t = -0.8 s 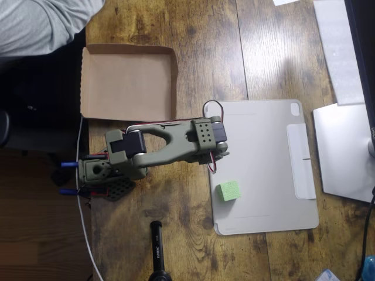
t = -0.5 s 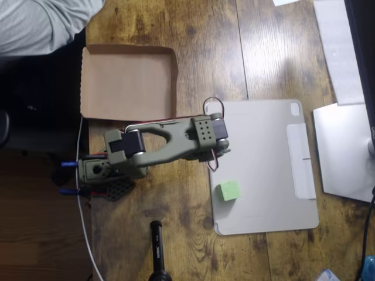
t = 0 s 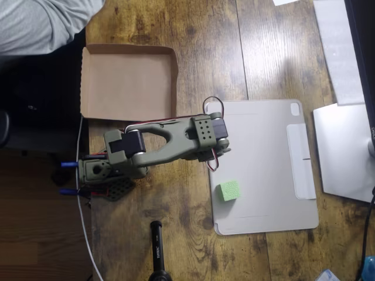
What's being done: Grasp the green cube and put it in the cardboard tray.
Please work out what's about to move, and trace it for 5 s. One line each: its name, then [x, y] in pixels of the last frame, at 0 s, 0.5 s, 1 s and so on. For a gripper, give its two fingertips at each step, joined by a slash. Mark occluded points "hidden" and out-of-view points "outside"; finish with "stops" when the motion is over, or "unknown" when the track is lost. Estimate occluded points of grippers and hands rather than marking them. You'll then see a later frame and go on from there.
olive green robot gripper: [198, 147]/[197, 141] [198, 147]/[197, 141] [198, 149]/[197, 142] [213, 166]/[215, 159] [221, 183]/[233, 173] [220, 186]/[237, 177] [218, 188]/[241, 181] [218, 189]/[241, 181] [218, 190]/[241, 181] [215, 188]/[235, 178] [214, 189]/[236, 178]

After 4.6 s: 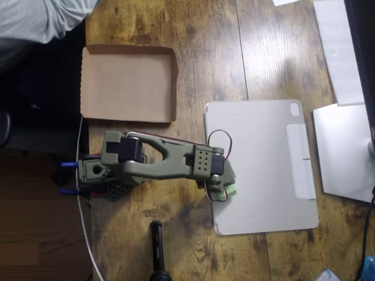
green cube: [225, 188] [226, 191] [227, 193] [228, 196] [229, 201] [229, 207] [236, 210] [230, 197] [204, 157] [177, 118] [159, 100]
olive green robot gripper: [214, 187]/[234, 177] [214, 189]/[236, 178] [215, 191]/[239, 179] [215, 194]/[240, 182] [212, 199]/[235, 190] [208, 200]/[229, 194] [221, 211]/[243, 200] [221, 201]/[239, 188] [198, 163]/[208, 149] [175, 125]/[176, 109] [159, 108]/[155, 91]

